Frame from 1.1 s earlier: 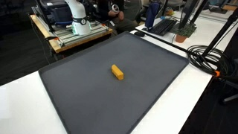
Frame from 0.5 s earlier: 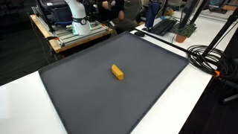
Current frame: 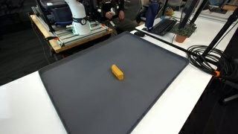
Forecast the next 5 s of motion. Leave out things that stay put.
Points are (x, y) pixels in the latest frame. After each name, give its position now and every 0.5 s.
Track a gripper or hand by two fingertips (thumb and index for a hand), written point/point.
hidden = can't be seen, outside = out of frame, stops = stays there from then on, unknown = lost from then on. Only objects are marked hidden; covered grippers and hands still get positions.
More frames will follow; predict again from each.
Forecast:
yellow rectangular block: (118, 72) (118, 72) (118, 72) (118, 72) (118, 72) (118, 72) (118, 72) (117, 72) (117, 71) (116, 70) (115, 68)
human hand on the left: (110, 12)/(112, 16) (110, 15)/(112, 19) (110, 17)/(112, 20) outside outside outside (112, 13)/(115, 16) (113, 13)/(114, 16) (112, 9)/(114, 12) (111, 4)/(113, 8) (112, 1)/(115, 5)
gripper: (103, 17)/(116, 14) (105, 24)/(119, 21) (107, 33)/(121, 30) (100, 54)/(113, 50) (105, 56)/(117, 52) (108, 65)/(119, 59) (108, 70)/(118, 66) (109, 73)/(117, 68) (112, 71)/(116, 69) (110, 70)/(114, 68) (108, 68)/(112, 66)

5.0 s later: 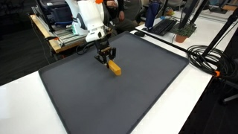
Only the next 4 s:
human hand on the left: (112, 1)/(115, 5) (111, 1)/(113, 5) (112, 3)/(114, 7) (112, 5)/(114, 9) (113, 7)/(115, 10) (113, 4)/(114, 7) (112, 1)/(114, 3) outside outside
gripper: (108, 68)/(112, 66) (108, 68)/(112, 66) (108, 68)/(112, 66) (108, 68)/(112, 66) (108, 69)/(112, 67) (110, 70)/(114, 68) (109, 70)/(116, 66) (107, 64)/(119, 57) (101, 49)/(113, 38)

